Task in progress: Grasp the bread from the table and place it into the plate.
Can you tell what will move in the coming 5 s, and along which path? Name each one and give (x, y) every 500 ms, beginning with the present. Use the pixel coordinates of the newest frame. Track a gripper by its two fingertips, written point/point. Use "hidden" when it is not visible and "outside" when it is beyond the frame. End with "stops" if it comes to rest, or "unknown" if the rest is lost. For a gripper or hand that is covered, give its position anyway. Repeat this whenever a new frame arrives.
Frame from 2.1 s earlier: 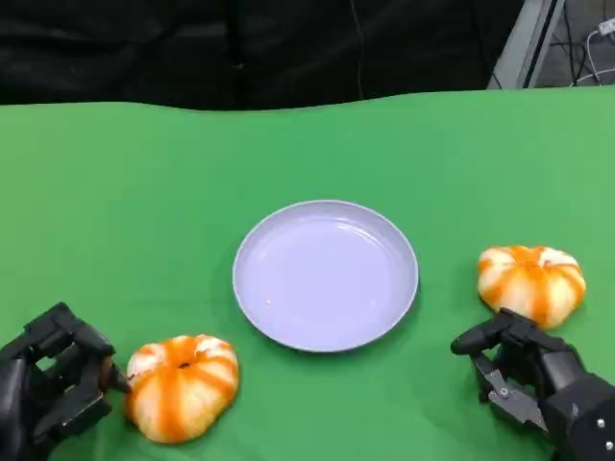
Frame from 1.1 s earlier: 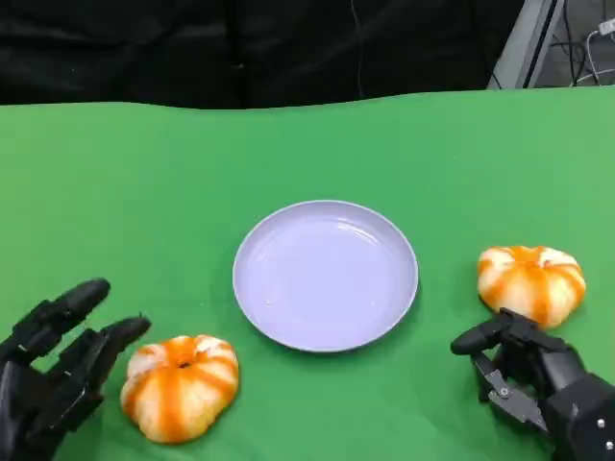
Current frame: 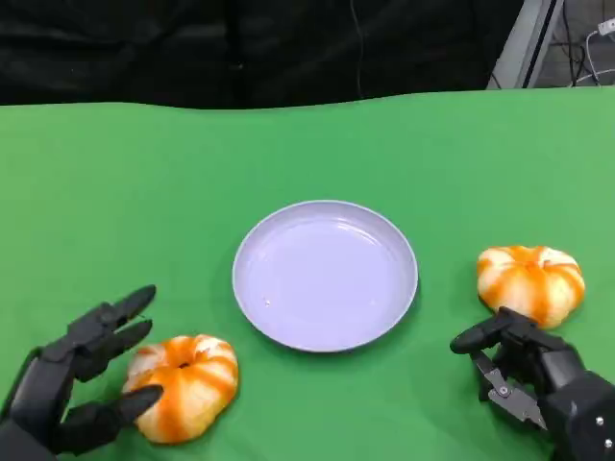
orange striped bread bun: (181, 388) (180, 388) (177, 384) (176, 384) (176, 383) (175, 383) (177, 375) (178, 354) (179, 333) (188, 309) (219, 280)
left gripper: (160, 390)/(154, 289) (197, 420)/(199, 314) (205, 428)/(213, 336) (197, 429)/(216, 338) (192, 429)/(216, 339) (186, 423)/(216, 345) (187, 405)/(213, 349) (192, 383)/(214, 328) (197, 360)/(214, 308) (207, 335)/(222, 285) (235, 306)/(250, 261)

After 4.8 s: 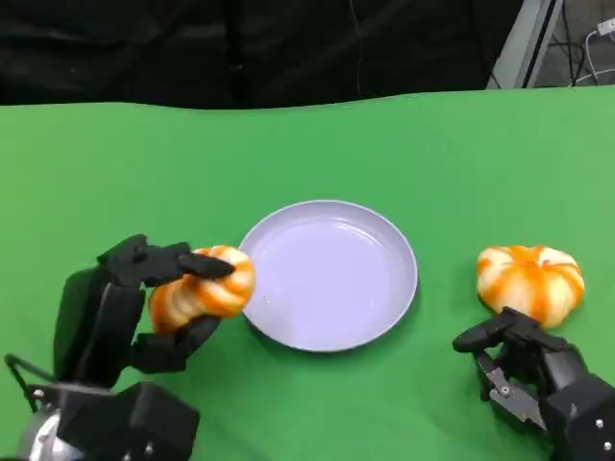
orange striped bread bun: (201, 291) (247, 267) (284, 257) (303, 262) (318, 270) (329, 285) (332, 302) stops
left gripper: (217, 318)/(234, 269) (261, 294)/(278, 250) (296, 287)/(317, 245) (314, 294)/(340, 252) (328, 304)/(358, 261) (335, 314)/(367, 254) (318, 303)/(346, 211) (254, 269)/(274, 181) (173, 286)/(191, 213) (140, 337)/(156, 263) (140, 353)/(144, 281)

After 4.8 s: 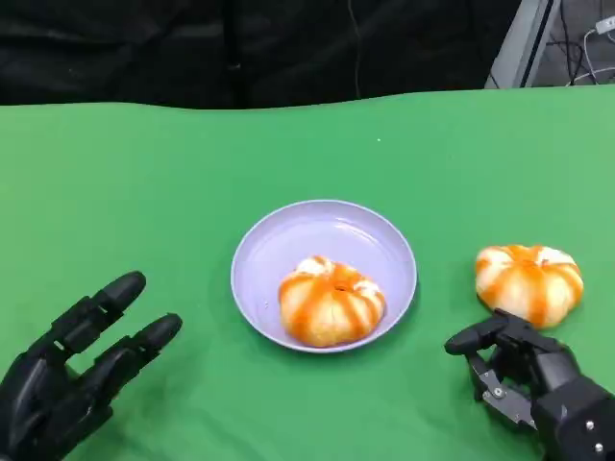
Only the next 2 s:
left gripper: (131, 350)/(143, 278) (140, 353)/(149, 295) (129, 354)/(146, 329) (120, 359)/(129, 350) (117, 359)/(127, 350)

